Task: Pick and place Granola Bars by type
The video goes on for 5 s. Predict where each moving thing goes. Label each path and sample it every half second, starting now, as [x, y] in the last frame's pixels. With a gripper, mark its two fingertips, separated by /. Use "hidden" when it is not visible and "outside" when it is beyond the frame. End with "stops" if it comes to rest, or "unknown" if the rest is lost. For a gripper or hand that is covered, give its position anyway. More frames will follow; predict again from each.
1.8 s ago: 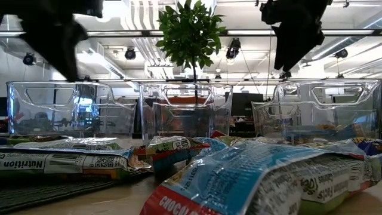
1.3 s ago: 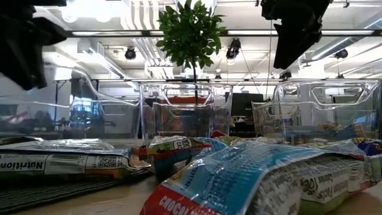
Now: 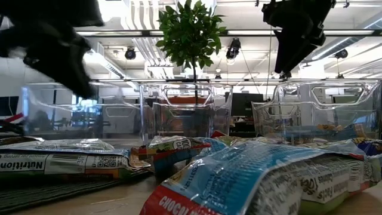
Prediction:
dark-wrapped granola bar: [13, 142] [13, 142] [13, 142] [13, 142] [13, 142] [13, 142] [13, 142] [13, 142] [13, 142] [36, 82] [81, 85]
robot's left gripper: [96, 96]/[94, 98] [45, 73]/[33, 68] [19, 67]/[0, 55] [7, 90]/outside [50, 128]/[65, 111] [59, 136]/[70, 134] [8, 94]/[15, 89] outside outside outside [97, 51]/[100, 49]
robot's right gripper: [276, 72]/[284, 73] [279, 74]/[286, 74] [274, 74]/[282, 76] [313, 71]/[319, 75] [330, 73]/[326, 72] [326, 70]/[321, 68] [326, 71]/[321, 69] [328, 78]/[325, 75] [327, 77]/[324, 75] [323, 79]/[322, 76] [308, 76]/[310, 76]

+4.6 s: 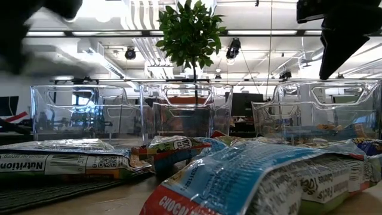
dark-wrapped granola bar: [42, 67] [91, 90] [121, 129] [121, 136] stops
robot's left gripper: [15, 77]/[17, 72] [103, 61]/[106, 60] [109, 76]/[119, 71] [103, 11]/outside [83, 45]/[93, 22] [62, 97]/[72, 84] [64, 86]/[71, 74] [47, 91]/[50, 80] [40, 91]/[42, 80] outside outside
robot's right gripper: [321, 79]/[321, 76] [308, 76]/[310, 76] [308, 76]/[312, 77] [307, 78]/[307, 78] [316, 79]/[312, 86] [315, 79]/[312, 86] [320, 51]/[310, 63] outside/[372, 56] outside outside outside

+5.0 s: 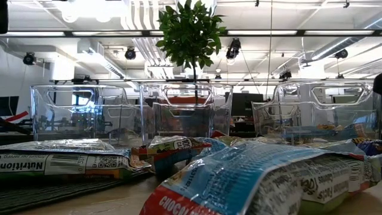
blue and red granola bar: hidden hidden [282, 37] [198, 117] [181, 134] stops
white and green granola bar: [61, 145] [61, 145] [61, 145] [61, 145] [61, 145] [61, 145] [59, 145] [49, 145] [39, 145] [41, 145] [47, 143]
green and orange granola bar: [69, 164] [69, 164] [69, 164] [69, 164] [69, 164] [69, 164] [66, 164] [55, 165] [43, 165] [45, 165] [53, 164]
green, red and blue granola bar: [174, 152] [174, 152] [174, 152] [174, 152] [174, 152] [174, 152] [173, 153] [167, 154] [161, 156] stops
robot's left gripper: outside outside [6, 89]/[6, 77] [6, 86]/[14, 72] outside [33, 133]/[43, 128] [39, 134]/[55, 123] [28, 169]/[43, 168] outside/[6, 177] outside outside
robot's right gripper: outside outside [217, 3]/[219, 11] [180, 41]/[190, 60] [245, 23]/[246, 32] [276, 39]/[279, 44] [282, 49]/[283, 52] [284, 52]/[285, 55] [287, 57]/[287, 59] stops

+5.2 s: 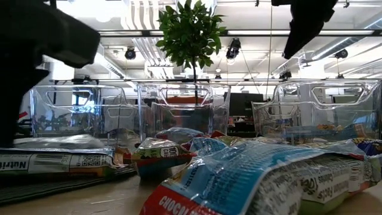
white and green granola bar: [49, 143] [104, 78] [199, 41] [222, 23] [231, 17] [234, 14] [236, 16] [239, 26] [255, 46] [295, 78] [322, 115]
robot's left gripper: outside [100, 90]/[105, 87] [188, 49]/[193, 47] [218, 28]/[223, 24] [226, 22]/[232, 17] [231, 17]/[238, 12] [230, 17]/[237, 11] [215, 26]/[222, 21] [191, 47]/[201, 42] [170, 45]/[182, 39] [154, 48]/[167, 43]
robot's right gripper: [285, 54]/[285, 58] outside/[275, 22] outside/[270, 28] outside/[255, 19] outside/[254, 20] outside/[250, 12] outside/[247, 4] [248, 19]/[250, 25] [263, 40]/[265, 43] [295, 63]/[295, 62] [300, 90]/[297, 81]

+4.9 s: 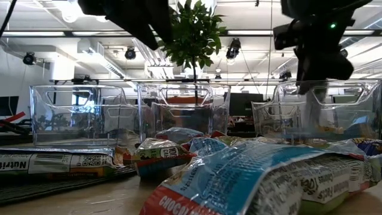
white and green granola bar: [315, 109] [335, 127] stops
blue and purple granola bar: [346, 147] [346, 147] [346, 147] [346, 147] [346, 147] [346, 147] [346, 147] [345, 139] [329, 79] [289, 38] [263, 32]
robot's left gripper: [160, 48]/[173, 43] [144, 47]/[158, 40] [108, 78]/[123, 72] [69, 85]/[78, 52] [29, 77]/[25, 33] [43, 73]/[41, 31] outside outside outside [60, 35]/[67, 9] outside
robot's right gripper: [301, 93]/[298, 85] [303, 48]/[308, 50] [331, 48]/[339, 57] [356, 59]/[354, 68] [378, 30]/[358, 49] outside/[352, 95] [381, 158]/[347, 148] outside/[360, 174] [365, 76]/[358, 82] [313, 35]/[308, 43] [275, 36]/[272, 39]

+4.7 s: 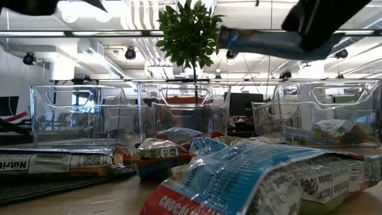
blue and purple granola bar: [279, 44] [253, 24] [231, 7] [228, 8] [224, 11] [217, 16] [209, 22] [166, 38] [114, 58] [97, 97] [79, 131]
robot's left gripper: [112, 7]/outside outside outside [194, 7]/outside [200, 6]/outside [203, 4]/outside [197, 11]/[199, 5] outside [100, 47]/[102, 47] [94, 76]/[97, 76] [104, 65]/[112, 64]
robot's right gripper: [302, 52]/[297, 56] [262, 11]/[259, 17] [236, 14]/[235, 19] [237, 17]/[236, 22] [238, 21]/[237, 25] [238, 20]/[237, 25] [246, 20]/[247, 31] [268, 18]/[268, 24] [282, 41]/[279, 42] [270, 45]/[271, 46] [260, 53]/[265, 53]

